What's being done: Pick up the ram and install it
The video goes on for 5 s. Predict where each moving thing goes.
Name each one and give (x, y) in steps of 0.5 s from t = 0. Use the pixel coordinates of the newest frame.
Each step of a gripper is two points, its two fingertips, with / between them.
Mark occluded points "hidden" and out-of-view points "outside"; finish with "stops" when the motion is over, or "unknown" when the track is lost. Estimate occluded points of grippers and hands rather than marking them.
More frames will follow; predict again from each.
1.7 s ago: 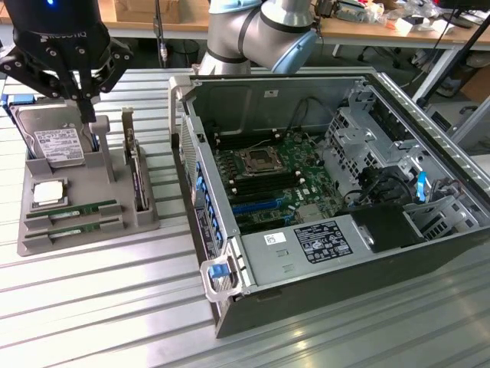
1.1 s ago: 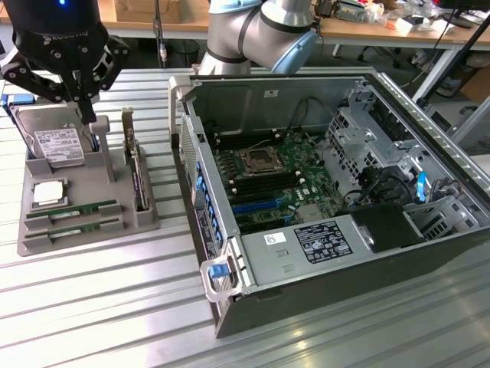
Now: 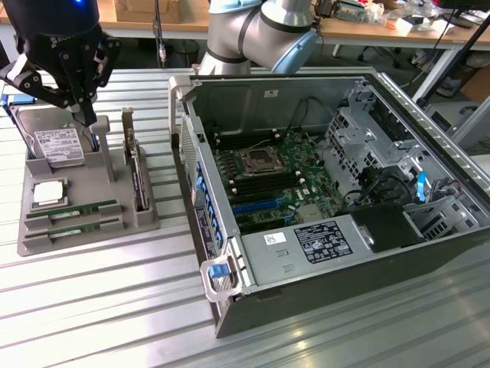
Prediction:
gripper: (86, 121)/(86, 121) (86, 122)/(86, 122) (86, 123)/(86, 123) (86, 124)/(86, 124) (87, 125)/(86, 125) (87, 126)/(87, 126) (88, 127)/(87, 127) (88, 128)/(88, 128) stops

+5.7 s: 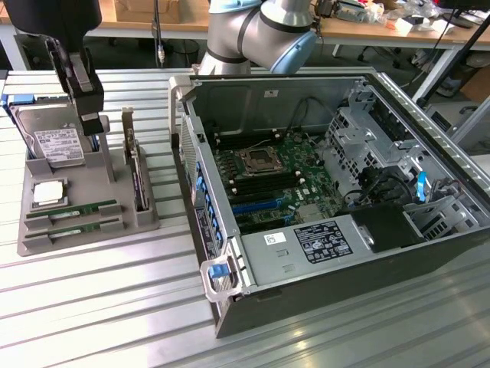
gripper: (93, 131)/(93, 131) (94, 131)/(94, 131) (95, 131)/(95, 131) (96, 131)/(97, 132) (98, 131)/(98, 132) (98, 131)/(99, 132) (100, 131)/(100, 132) stops

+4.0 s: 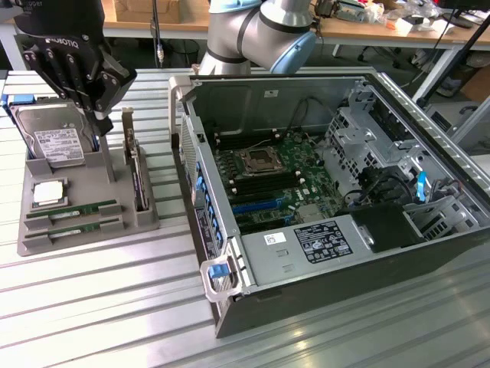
gripper: (101, 131)/(102, 131) (102, 131)/(103, 131) (103, 131)/(103, 131) (101, 134)/(102, 134) (100, 131)/(101, 131) (100, 129)/(100, 129) (90, 130)/(90, 130) stops

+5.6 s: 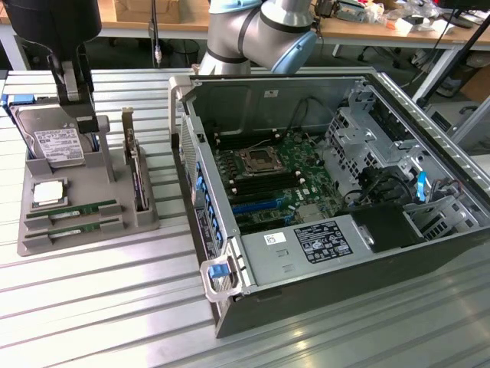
gripper: (89, 129)/(89, 129) (89, 127)/(89, 131) (88, 122)/(90, 136) (89, 124)/(90, 138) (89, 126)/(91, 140) (90, 128)/(92, 142) (90, 130)/(92, 144) (91, 132)/(93, 146) (91, 134)/(93, 147) stops

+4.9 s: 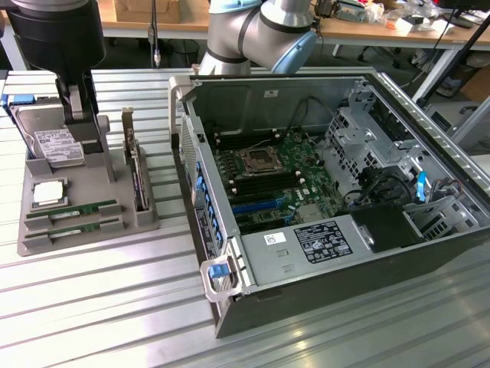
gripper: (92, 137)/(94, 150) (92, 138)/(94, 152) (93, 139)/(95, 153) (93, 140)/(95, 154) (93, 141)/(95, 155) (93, 142)/(95, 155) (94, 143)/(96, 156) (94, 143)/(96, 157) stops

